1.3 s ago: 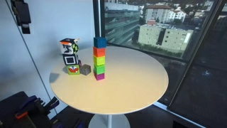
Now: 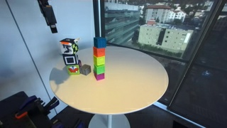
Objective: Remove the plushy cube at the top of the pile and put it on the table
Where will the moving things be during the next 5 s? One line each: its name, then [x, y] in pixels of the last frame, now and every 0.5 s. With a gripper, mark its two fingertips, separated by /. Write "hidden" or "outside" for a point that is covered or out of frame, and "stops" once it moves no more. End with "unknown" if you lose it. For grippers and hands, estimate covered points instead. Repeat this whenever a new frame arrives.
checkered zebra plush cube: [69, 47] [69, 47] [69, 47] [69, 47] [69, 47] [69, 47] [69, 46] [71, 45] [72, 42] [77, 39] [83, 41]
gripper: [54, 33]/[50, 27] [65, 36]/[60, 30] [68, 36]/[60, 31] [73, 35]/[63, 32] [74, 39]/[62, 37] [74, 42]/[62, 39] [74, 43]/[61, 41] [71, 44]/[65, 43] [71, 40]/[69, 39] [76, 35]/[75, 34] [81, 37]/[80, 37]

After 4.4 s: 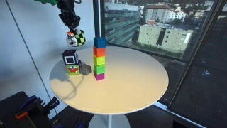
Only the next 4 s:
checkered zebra plush cube: [76, 38] [81, 41] [87, 45] [93, 52] [100, 57] [95, 73] [90, 86] [88, 85] [88, 85]
gripper: [74, 35]/[73, 34] [81, 36]/[80, 36] [85, 40]/[84, 40] [91, 48]/[91, 48] [99, 53]/[98, 53] [105, 53]/[100, 49] [106, 48]/[97, 43] [98, 41]/[90, 36] [90, 35]/[82, 32]

